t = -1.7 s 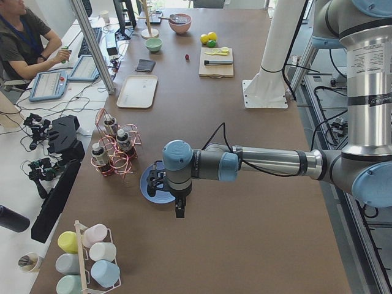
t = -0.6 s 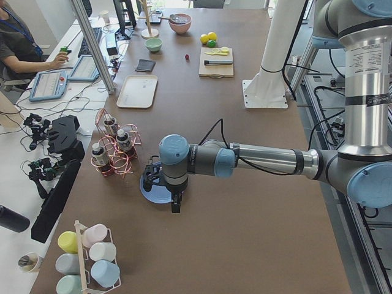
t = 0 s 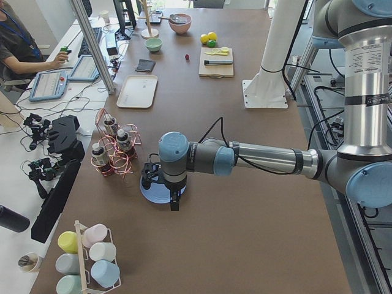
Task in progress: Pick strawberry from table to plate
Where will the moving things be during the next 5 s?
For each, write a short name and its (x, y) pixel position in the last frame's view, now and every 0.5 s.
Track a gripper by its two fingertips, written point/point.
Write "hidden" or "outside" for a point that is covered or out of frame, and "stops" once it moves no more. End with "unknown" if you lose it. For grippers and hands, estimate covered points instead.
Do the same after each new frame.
blue plate: (163, 183) (163, 183) (163, 183) (163, 183) (163, 183) (163, 183) (163, 183) (163, 174) (164, 157) (165, 140) (173, 120)
left gripper: (175, 210)/(175, 206) (175, 212)/(175, 208) (173, 213)/(173, 210) (165, 214)/(165, 210) (156, 215)/(157, 211) (154, 215)/(156, 210) (155, 213)/(156, 208) (156, 204)/(157, 199) (158, 186)/(159, 182) (160, 168)/(162, 164) (169, 143)/(170, 139)
right gripper: outside outside outside outside outside outside outside outside outside (189, 12)/(189, 10) (188, 23)/(188, 21)

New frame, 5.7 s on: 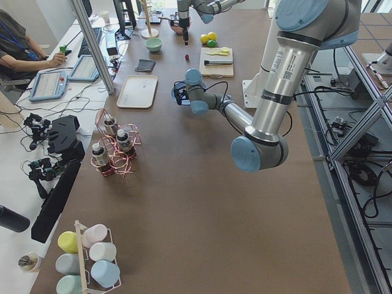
left gripper: (186, 104)/(186, 102) (190, 103)/(190, 101) (193, 103)/(193, 100) (193, 103)/(193, 100) (193, 104)/(193, 101) (186, 122)/(186, 119) (179, 140)/(179, 137) (176, 157)/(176, 154) (175, 165)/(176, 161) (175, 167)/(176, 164) (171, 177)/(172, 173)
right gripper: (186, 45)/(186, 43) (187, 53)/(187, 51) (186, 59)/(186, 56) (185, 58)/(185, 56) (184, 59)/(184, 56) (188, 68)/(188, 66) (191, 78)/(191, 76) (193, 88)/(193, 86) (194, 93)/(194, 90) (195, 95)/(195, 92) (188, 70)/(188, 68)

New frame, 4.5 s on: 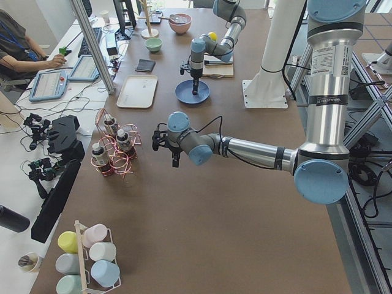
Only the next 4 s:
left gripper: (175, 167)/(176, 164) (171, 177)/(171, 174) (166, 187)/(167, 184) (165, 195)/(166, 191) (167, 198)/(168, 195) (169, 202)/(170, 198) (171, 205)/(172, 201) stops
right gripper: (195, 95)/(195, 92) (188, 69)/(188, 66) (181, 43)/(181, 40) (177, 29)/(177, 26) outside outside outside outside outside

